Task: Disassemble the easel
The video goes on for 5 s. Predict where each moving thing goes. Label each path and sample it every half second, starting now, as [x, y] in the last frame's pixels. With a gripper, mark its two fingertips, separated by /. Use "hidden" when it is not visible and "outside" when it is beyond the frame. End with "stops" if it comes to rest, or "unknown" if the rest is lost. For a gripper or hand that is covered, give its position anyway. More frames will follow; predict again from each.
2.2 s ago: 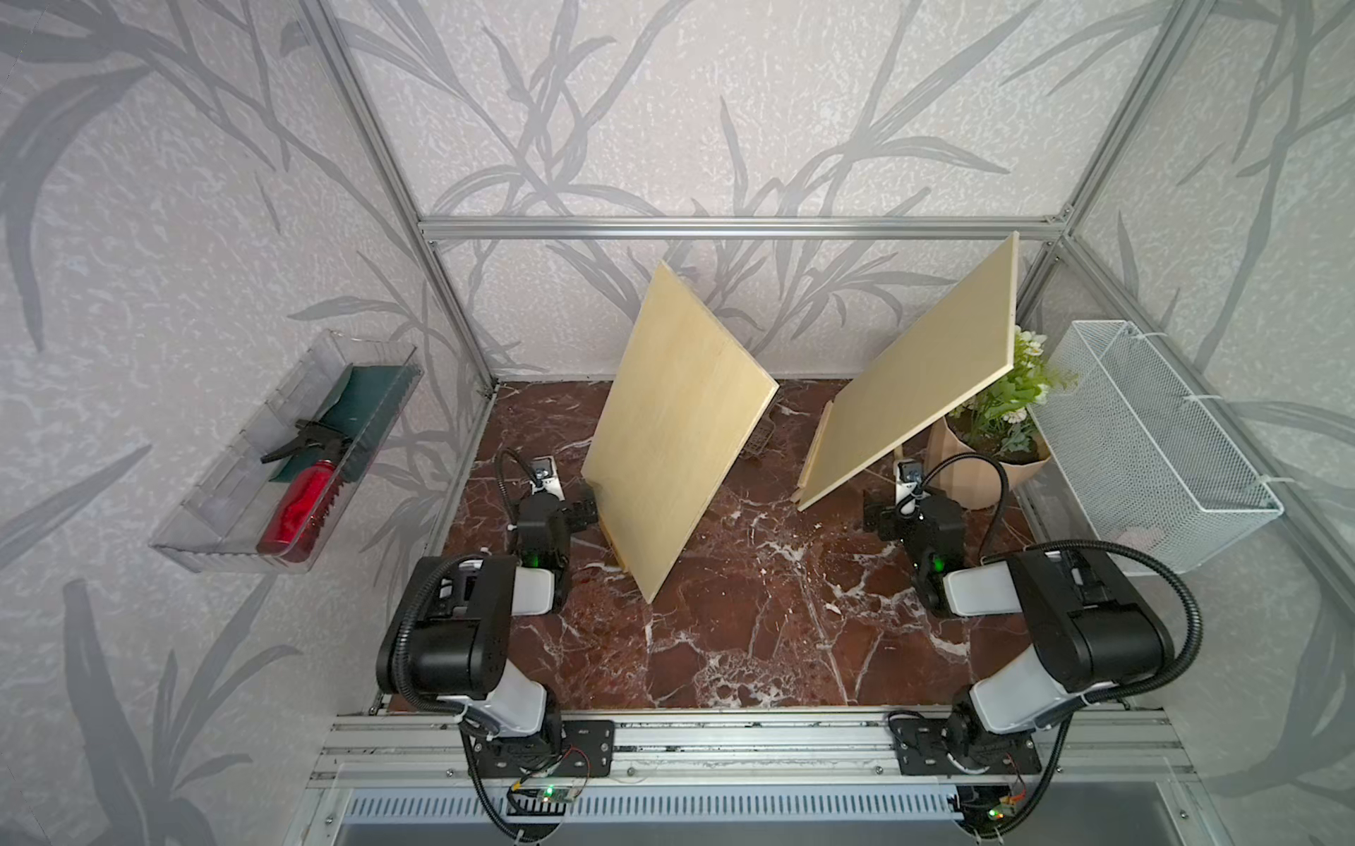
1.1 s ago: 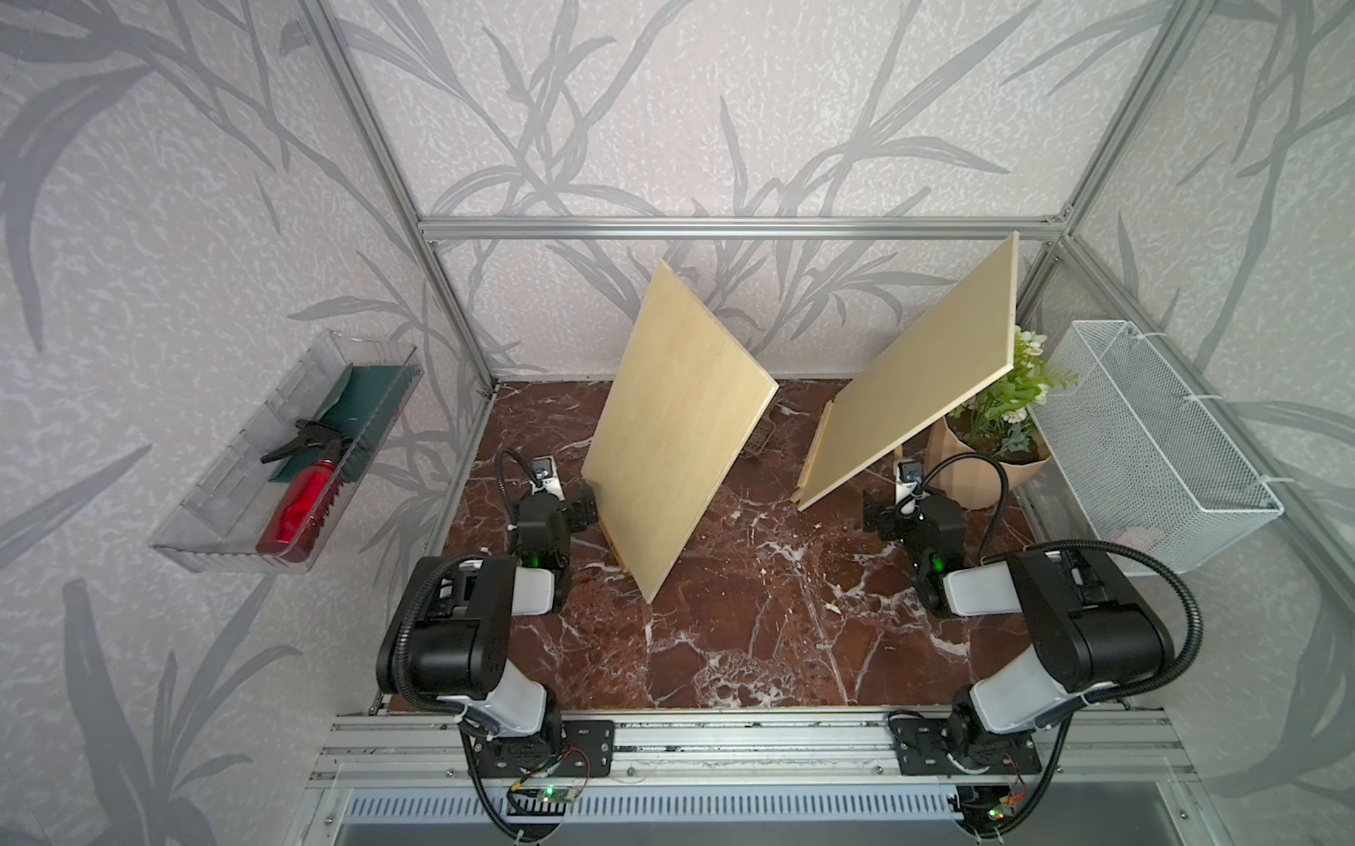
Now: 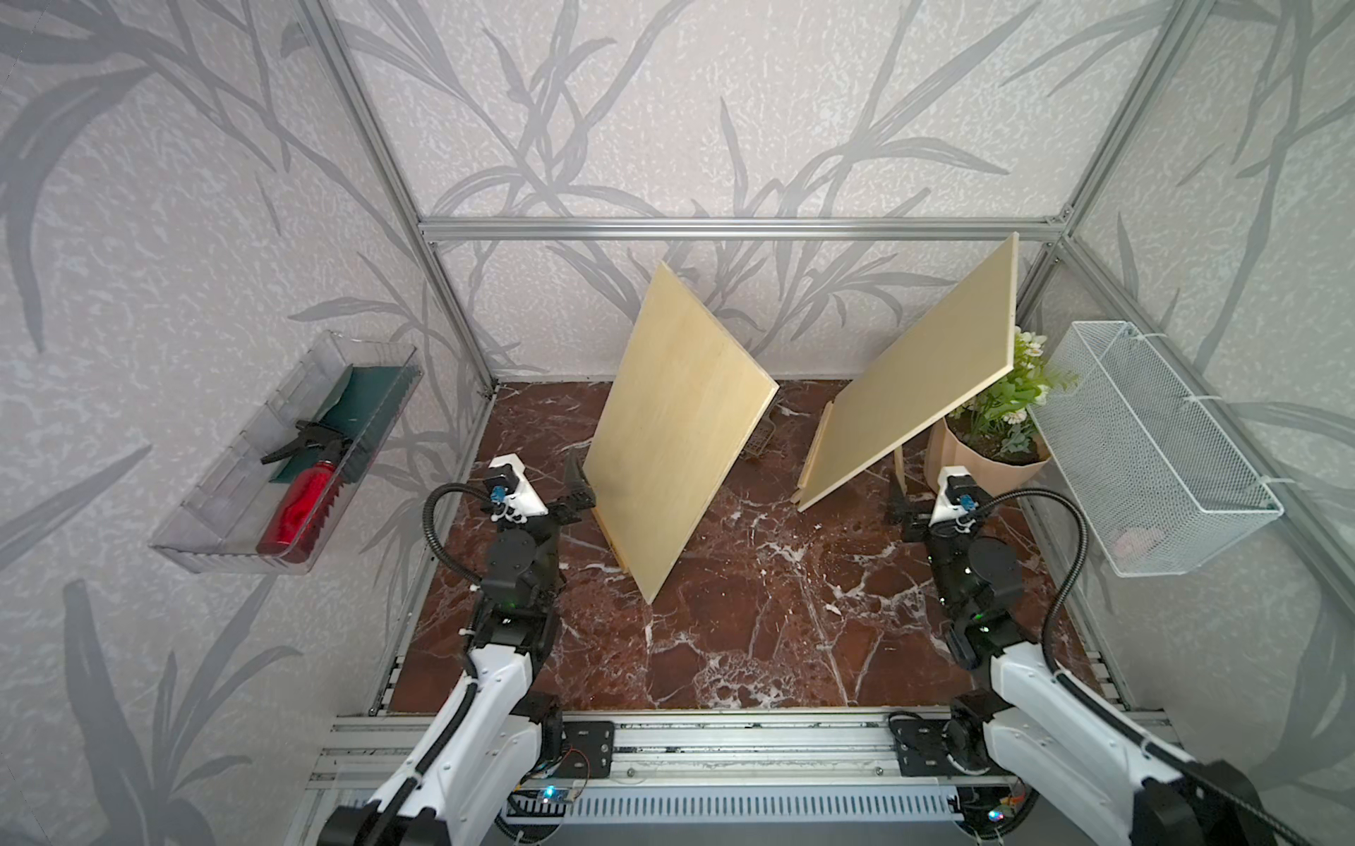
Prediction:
light plywood board: [669, 425] [669, 425] [669, 425] [669, 425] [669, 425] [668, 426] [667, 427] [655, 425] [644, 421] stops
robot's left gripper: [512, 463]/[572, 450] [535, 484]/[576, 462] [605, 450]/[653, 437] [617, 501]/[675, 503] [552, 551]/[607, 535] [552, 563]/[601, 542] stops
robot's right gripper: [892, 473]/[954, 470] [902, 493]/[954, 495] [841, 559]/[863, 535] [728, 655]/[763, 603] [669, 569]/[710, 538] [659, 522]/[686, 507] [657, 497]/[683, 485] [667, 480]/[679, 475] [667, 475]/[672, 473] [662, 460]/[667, 458] [665, 457]/[670, 454]

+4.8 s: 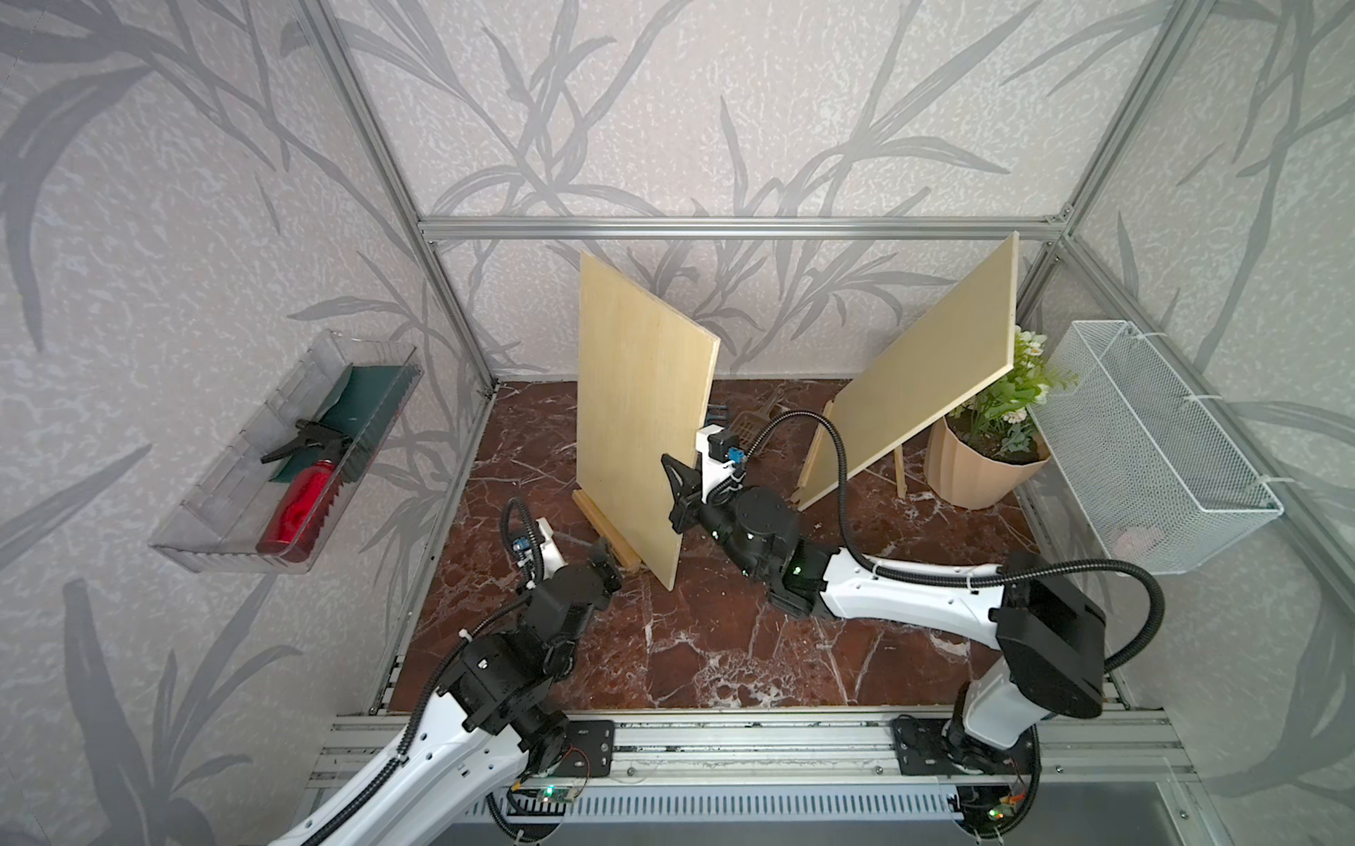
light plywood board: [641, 412] [646, 420] [653, 428] [692, 412] [750, 414] [794, 444] [785, 505] [787, 525] stops
small wooden easel: [616, 493] [616, 493] [614, 495] [614, 495] [616, 492] [618, 488] [618, 485] [617, 482] [607, 473] [591, 460] [580, 450]
robot's left gripper: [557, 563]/[605, 541] [557, 563]/[605, 541] [556, 563]/[604, 541] [554, 562]/[602, 540] [550, 562]/[601, 539] [595, 539]/[649, 528] [619, 499]/[669, 494] [622, 483]/[662, 480] [609, 467]/[646, 463] [579, 441]/[616, 433] [570, 443]/[620, 426]
robot's right gripper: [662, 457]/[667, 455] [676, 451]/[681, 449] [690, 449]/[695, 446] [734, 439]/[738, 436] [816, 451]/[820, 447] [848, 482]/[852, 477] [835, 531]/[839, 526] stops

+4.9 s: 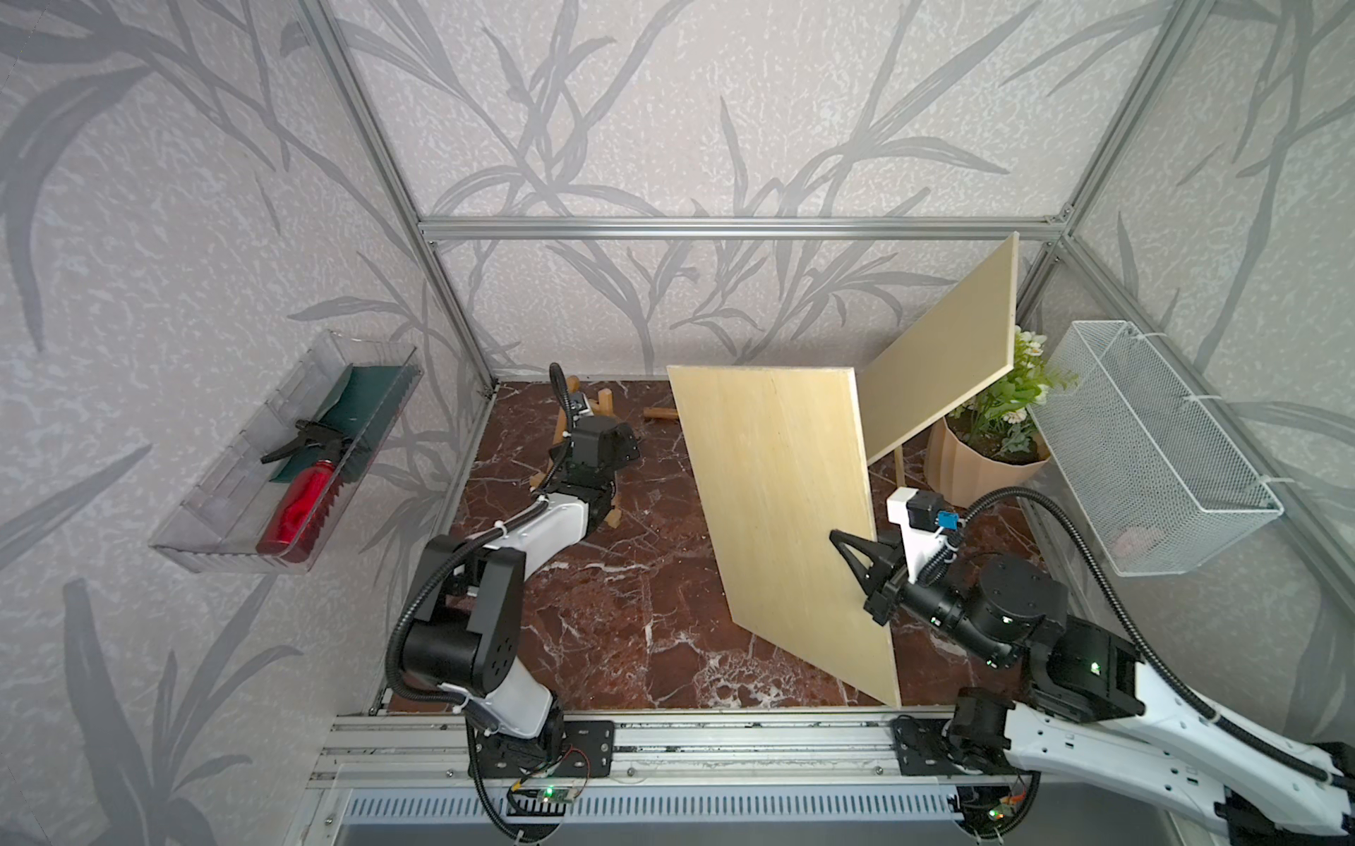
light plywood board: [785, 522] [781, 520] [775, 516] [792, 516] [757, 526] [738, 523] [726, 511] [722, 503] [720, 508] [721, 505] [716, 494]
robot's left gripper: [569, 441]/[619, 425] [584, 459]/[634, 440] [636, 489]/[673, 474] [650, 493]/[677, 477] [603, 527]/[637, 500] [600, 568]/[624, 533] [625, 599]/[631, 558] [641, 620]/[647, 577] [654, 604]/[655, 568] [649, 579]/[646, 557] [647, 555]/[643, 541]
robot's right gripper: [832, 533]/[836, 529] [828, 529]/[833, 525] [821, 521]/[825, 517] [828, 510]/[832, 508] [798, 508]/[802, 508] [780, 500]/[783, 502] [771, 491]/[774, 493] stops

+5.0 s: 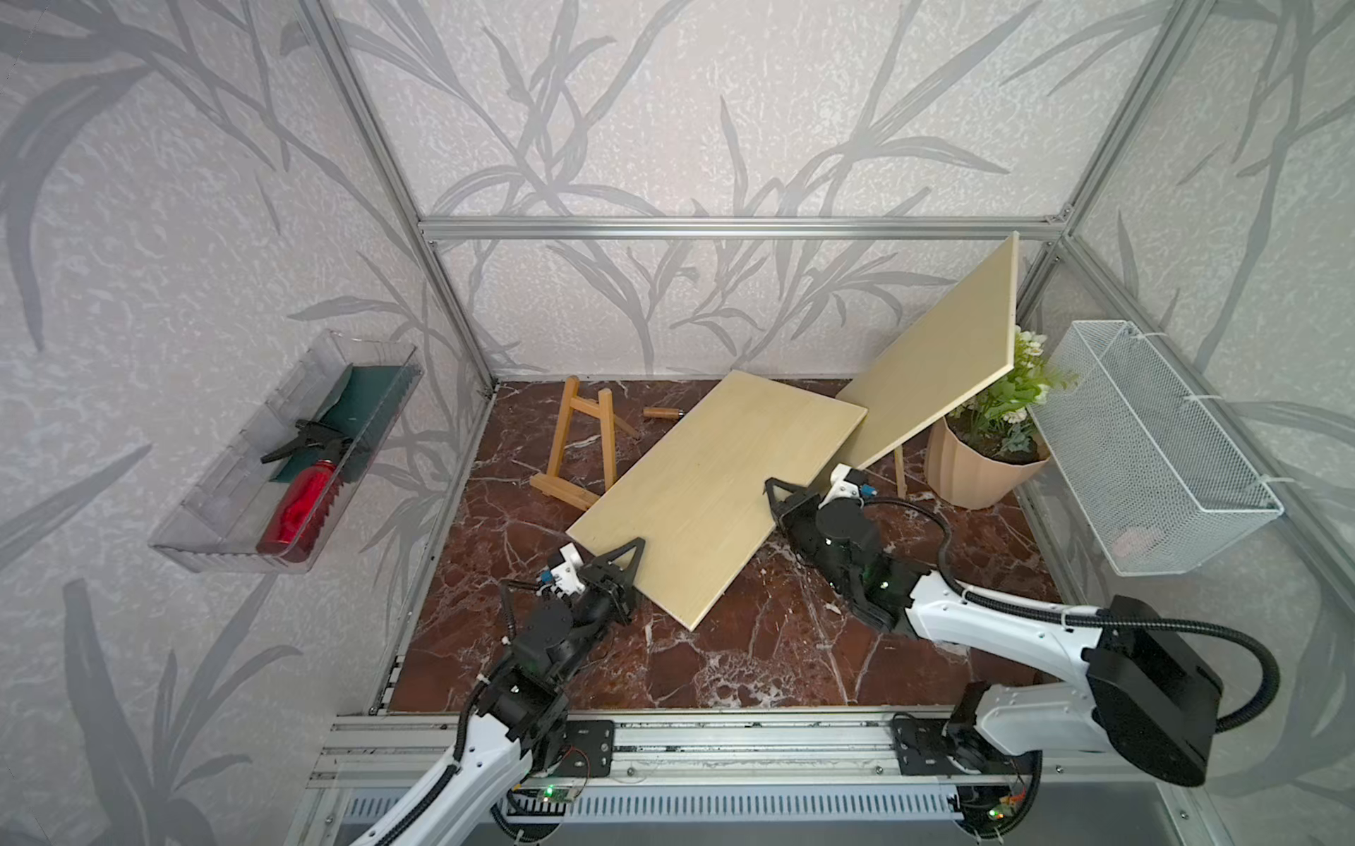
light plywood board: [716, 493] [710, 488] [706, 480] [683, 478] [650, 500] [609, 533] [614, 563] [632, 555] [652, 548] [677, 547] [702, 546]
robot's left gripper: [648, 554]/[643, 541] [648, 549]/[645, 542] [648, 536]/[647, 533] [633, 533]/[632, 530] [607, 552]/[609, 550] [565, 579]/[567, 577] [562, 594]/[565, 592] [578, 576]/[582, 574] [601, 552]/[606, 550] [630, 526]/[635, 524] [637, 536]/[642, 533]
robot's right gripper: [767, 482]/[769, 486] [766, 480]/[767, 483] [767, 471]/[768, 474] [743, 474]/[747, 485] [730, 492]/[746, 514] [726, 515]/[754, 536] [725, 535]/[765, 545] [722, 553]/[766, 539] [739, 554]/[781, 528] stops

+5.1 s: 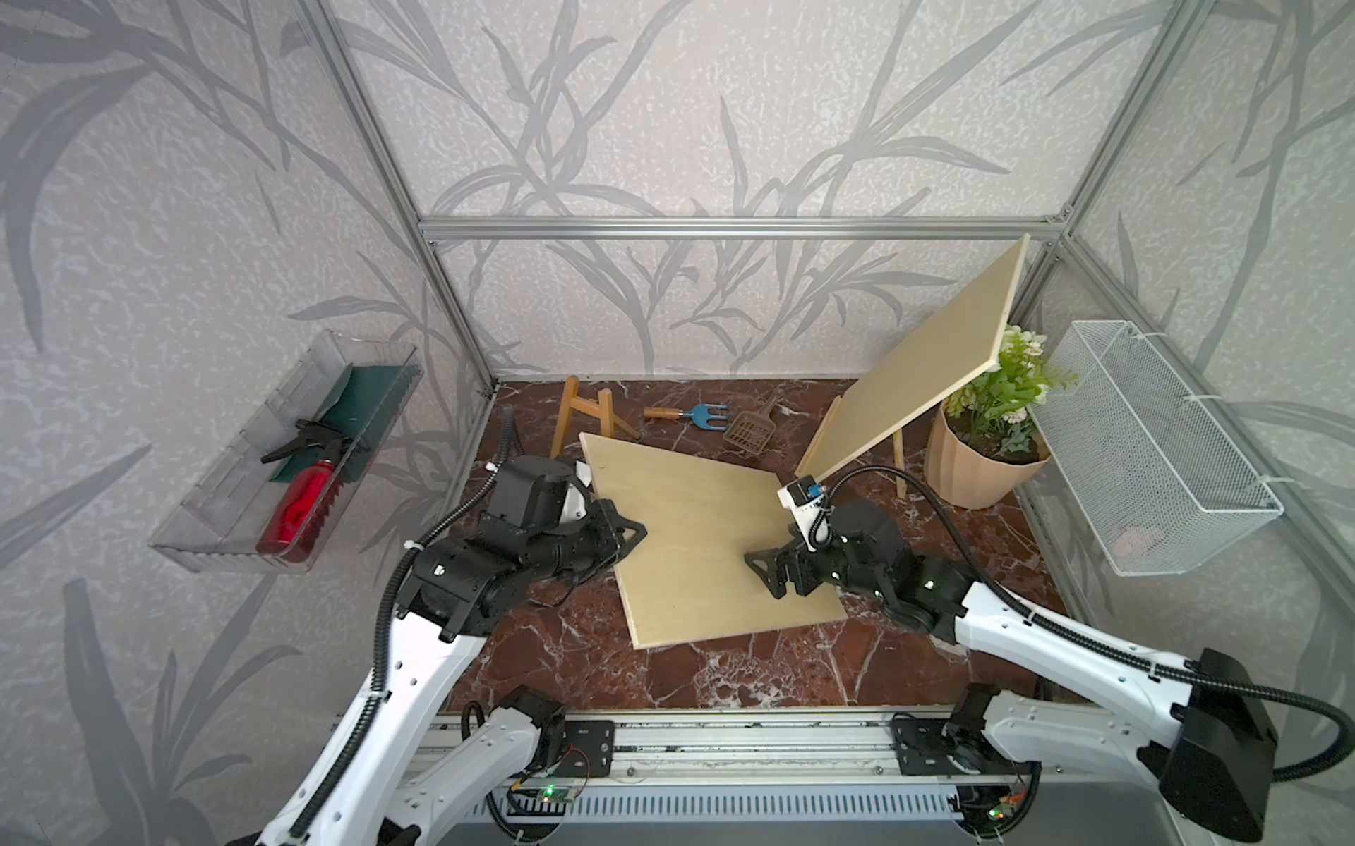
light plywood board: [705, 546] [714, 548] [716, 555] [716, 568] [729, 575] [741, 573] [765, 572] [782, 570] [777, 563] [771, 556] [765, 552]
robot's left gripper: [639, 540]/[644, 536] [637, 545]/[642, 541] [634, 555]/[641, 550] [627, 570]/[635, 564] [644, 570]/[653, 565] [653, 569]/[661, 564] [686, 562]/[694, 557] [699, 558]/[707, 554] [698, 564]/[707, 559] [678, 565]/[688, 558] [644, 581]/[667, 567]

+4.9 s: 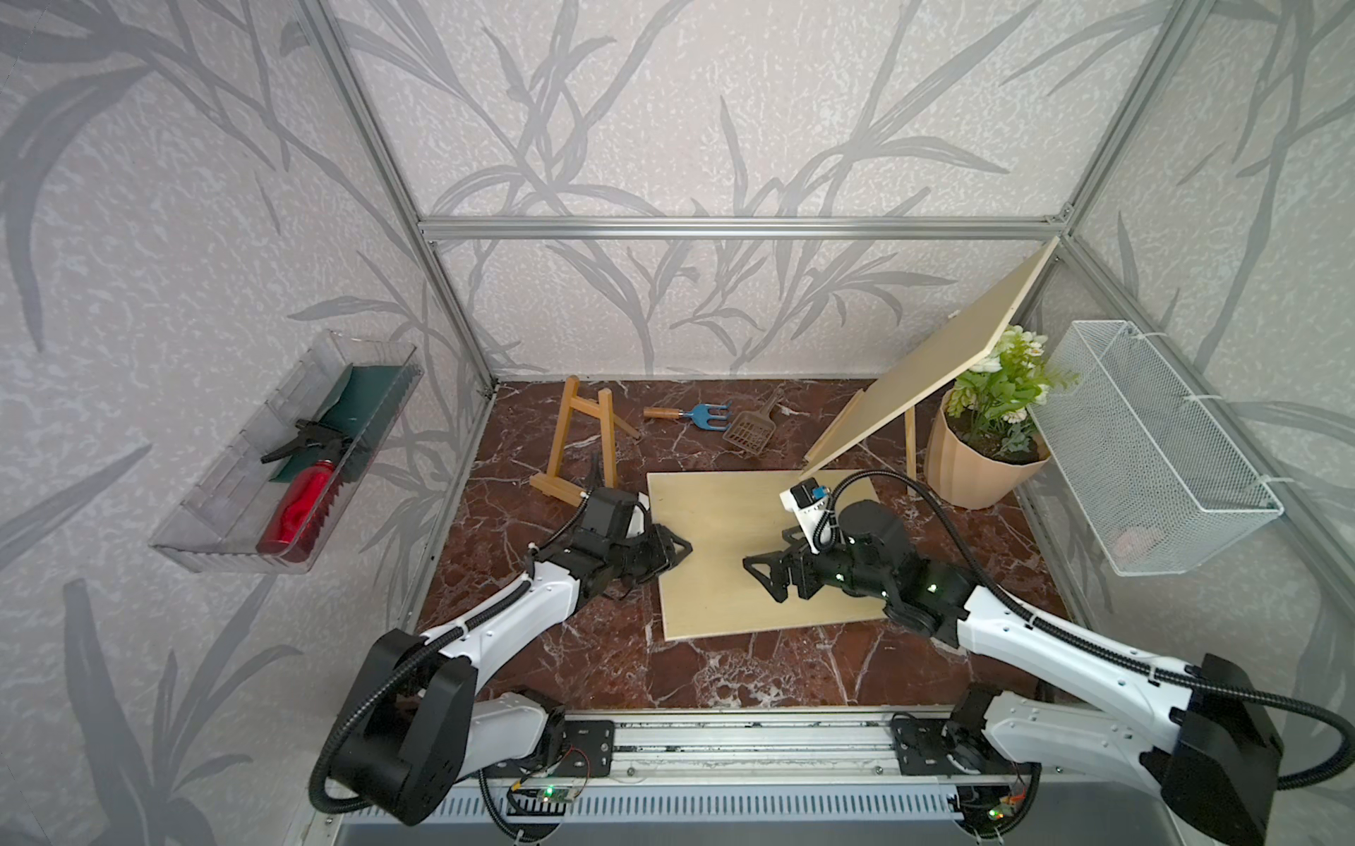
light plywood board: [766, 550] [762, 560] [760, 565] [760, 565] [760, 565] [761, 565] [765, 569] [770, 579] [773, 588] [776, 597] [777, 599]
robot's left gripper: [670, 562]/[685, 552] [608, 606]/[644, 585] [639, 542]/[665, 528] [709, 476]/[711, 475] [754, 457]/[756, 456] [765, 463]/[766, 463] [783, 478]/[784, 477] [793, 492]/[794, 491] [802, 501]/[804, 500] [775, 495]/[781, 493] [662, 472]/[708, 459]

